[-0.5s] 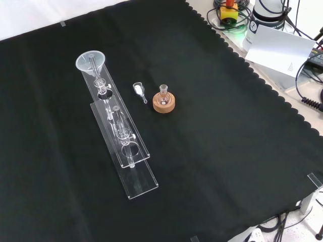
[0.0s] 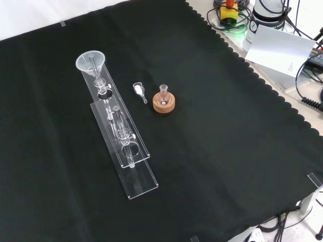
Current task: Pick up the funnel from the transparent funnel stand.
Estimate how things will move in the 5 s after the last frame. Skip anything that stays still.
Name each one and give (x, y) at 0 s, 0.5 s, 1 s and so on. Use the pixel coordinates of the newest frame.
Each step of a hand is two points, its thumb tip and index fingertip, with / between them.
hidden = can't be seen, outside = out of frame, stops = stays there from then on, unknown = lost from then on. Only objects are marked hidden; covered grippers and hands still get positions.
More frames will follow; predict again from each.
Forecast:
five-fingered robot hand: outside outside outside outside (115, 9)/(70, 0) (115, 25)/(71, 14) (111, 49)/(64, 42) (115, 58)/(67, 55) (116, 62)/(68, 60) (113, 66)/(64, 64) (111, 68)/(63, 66)

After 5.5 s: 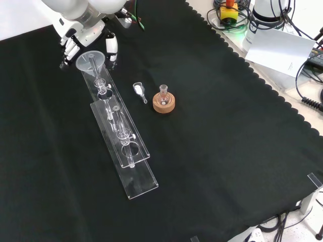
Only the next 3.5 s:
translucent plastic funnel: (92, 67) (92, 67) (92, 65) (93, 60) (94, 55) (97, 45) (103, 32) (108, 19)
five-fingered robot hand: (112, 68)/(63, 68) (112, 68)/(66, 69) (111, 65)/(68, 66) (111, 60)/(68, 59) (110, 55)/(68, 52) (113, 47)/(72, 41) (119, 35)/(79, 27) (124, 24)/(85, 14)

